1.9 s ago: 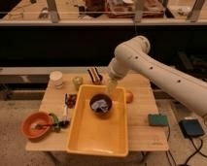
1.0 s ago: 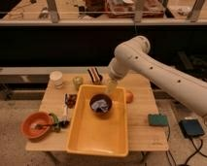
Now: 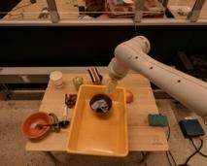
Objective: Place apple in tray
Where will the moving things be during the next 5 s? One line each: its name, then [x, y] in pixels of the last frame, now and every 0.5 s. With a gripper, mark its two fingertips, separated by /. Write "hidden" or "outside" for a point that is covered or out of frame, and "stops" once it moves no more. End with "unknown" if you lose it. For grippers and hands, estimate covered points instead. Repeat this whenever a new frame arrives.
robot's right gripper: [107, 90]/[109, 68] [107, 90]/[109, 68] [107, 90]/[109, 68] [122, 91]/[125, 70] [143, 93]/[147, 72] [142, 93]/[146, 72] [140, 97]/[143, 79] [135, 100]/[137, 83] [132, 103]/[134, 86] [134, 103]/[135, 86] [132, 105]/[133, 89]

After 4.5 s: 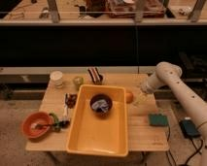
red apple: [128, 97] [128, 97] [128, 97] [128, 97] [128, 97] [130, 97] [136, 93] [140, 87] [127, 87] [103, 98] [96, 122]
robot's right gripper: [134, 103]/[135, 86] [132, 105]/[133, 89] [130, 106]/[130, 90] [128, 106]/[128, 90] [125, 102]/[125, 96] [125, 99]/[125, 98] [135, 91]/[135, 90] [142, 82]/[142, 81] [126, 84]/[125, 82] [103, 94]/[103, 93] [94, 123]/[91, 116]

